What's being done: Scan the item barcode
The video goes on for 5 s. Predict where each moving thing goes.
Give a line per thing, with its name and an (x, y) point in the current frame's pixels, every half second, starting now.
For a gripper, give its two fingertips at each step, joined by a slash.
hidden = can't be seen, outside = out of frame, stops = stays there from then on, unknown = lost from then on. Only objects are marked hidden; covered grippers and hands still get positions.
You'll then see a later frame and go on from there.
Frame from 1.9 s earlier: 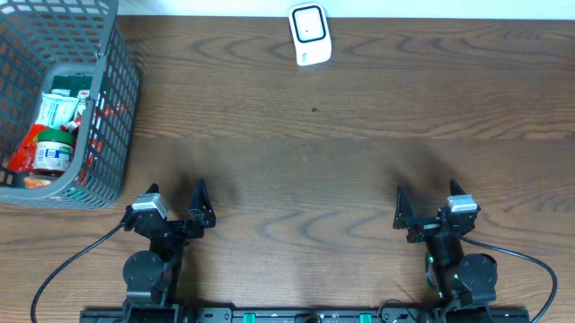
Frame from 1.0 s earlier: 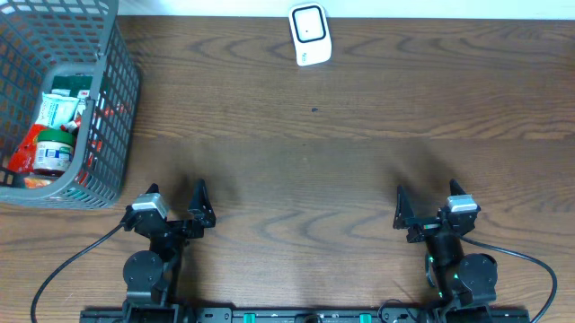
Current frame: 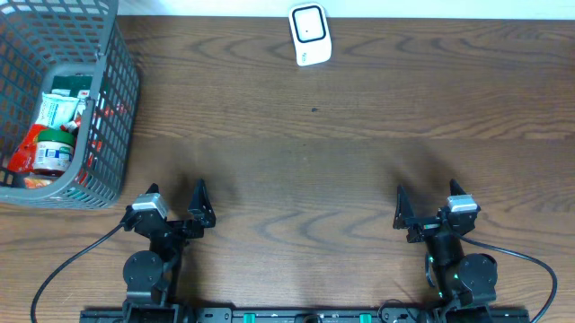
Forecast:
robot's left gripper: (157, 185)/(201, 181) (157, 185)/(201, 181) (157, 185)/(200, 181) (151, 193)/(196, 186) (129, 169)/(184, 158) (79, 81)/(147, 65) outside/(45, 85) outside/(30, 106) (2, 147)/(53, 124) (21, 167)/(65, 142) (31, 161)/(72, 138)

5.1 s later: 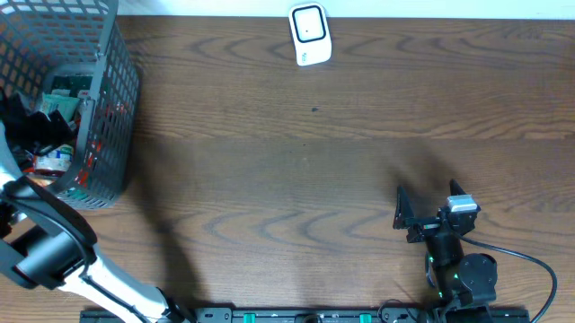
white-labelled jar with green lid: (54, 153) (55, 152) (56, 151) (57, 151) (57, 152) hidden hidden hidden (222, 113) (295, 149) (301, 159)
robot's left gripper: (34, 163)/(75, 140) (44, 165)/(77, 146) (45, 167)/(79, 148) (52, 170)/(82, 153) (53, 168)/(80, 153) (25, 146)/(54, 128) outside (58, 77)/(100, 62) (225, 117)/(260, 117) (302, 166)/(332, 173) (309, 169)/(337, 174)

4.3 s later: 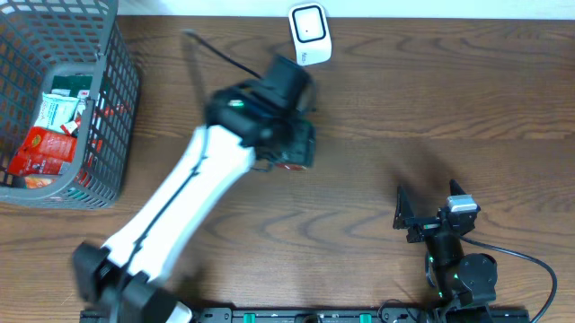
white-labelled jar with green lid: (293, 144) (298, 155) (304, 166) (308, 174) stops
robot's left gripper: (279, 150)/(311, 155) (311, 175)/(339, 181) (304, 172)/(332, 174) (297, 181)/(324, 183) (293, 180)/(331, 183) (291, 177)/(330, 183) (287, 139)/(331, 147) (113, 47)/(173, 33) outside/(35, 85) (16, 167)/(41, 134) (32, 183)/(49, 158)

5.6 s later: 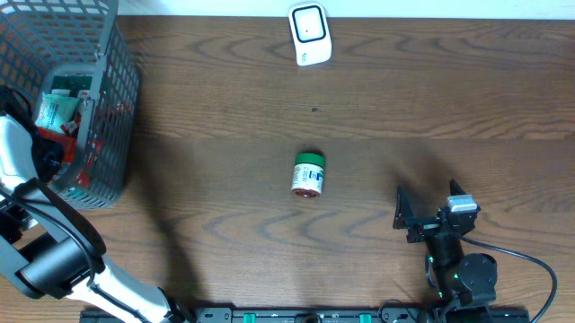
robot's left gripper: (38, 190)/(49, 172) (44, 187)/(50, 177) (49, 185)/(49, 183) outside (54, 108)/(55, 107) (199, 148)/(200, 147) (242, 175)/(245, 175) (223, 159)/(254, 154) (212, 172)/(239, 166) (223, 184)/(238, 180) (225, 184)/(238, 180)

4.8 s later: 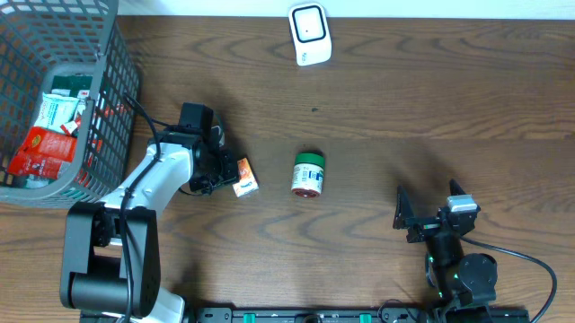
small orange and white packet: (242, 178) (243, 178) (243, 176) (248, 168) (254, 160) (256, 158) (248, 165) hidden (244, 167) stops
robot's left gripper: (224, 182)/(238, 177) (230, 184)/(239, 180) (234, 179)/(236, 178) (231, 165)/(233, 165) (252, 159)/(253, 159) (251, 162)/(253, 162) (250, 165)/(257, 167) (247, 164)/(259, 167) (215, 151)/(240, 147) (229, 165)/(246, 163) (232, 170)/(246, 169)

